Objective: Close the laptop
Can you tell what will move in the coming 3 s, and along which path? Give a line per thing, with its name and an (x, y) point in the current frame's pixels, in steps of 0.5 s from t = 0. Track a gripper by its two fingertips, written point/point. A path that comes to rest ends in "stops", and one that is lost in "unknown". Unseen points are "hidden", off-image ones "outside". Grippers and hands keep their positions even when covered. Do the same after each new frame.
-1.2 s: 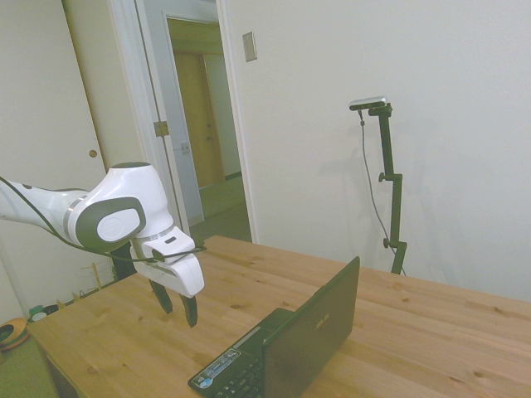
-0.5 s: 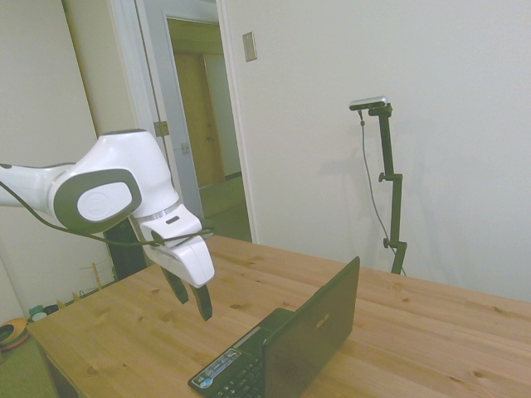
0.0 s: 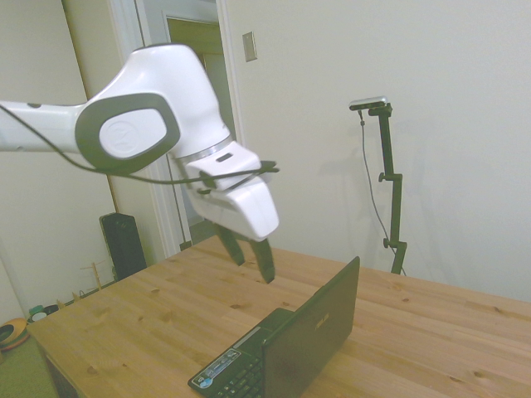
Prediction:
black laptop: (284, 351) (284, 351) (284, 351) (283, 351) (280, 352) (273, 352) (266, 352)
gripper: (272, 279)/(245, 262) (352, 320)/(314, 291) (390, 363)/(348, 324) (383, 352)/(348, 322) (355, 337)/(339, 324) (305, 308)/(305, 308) (265, 322)/(265, 322)

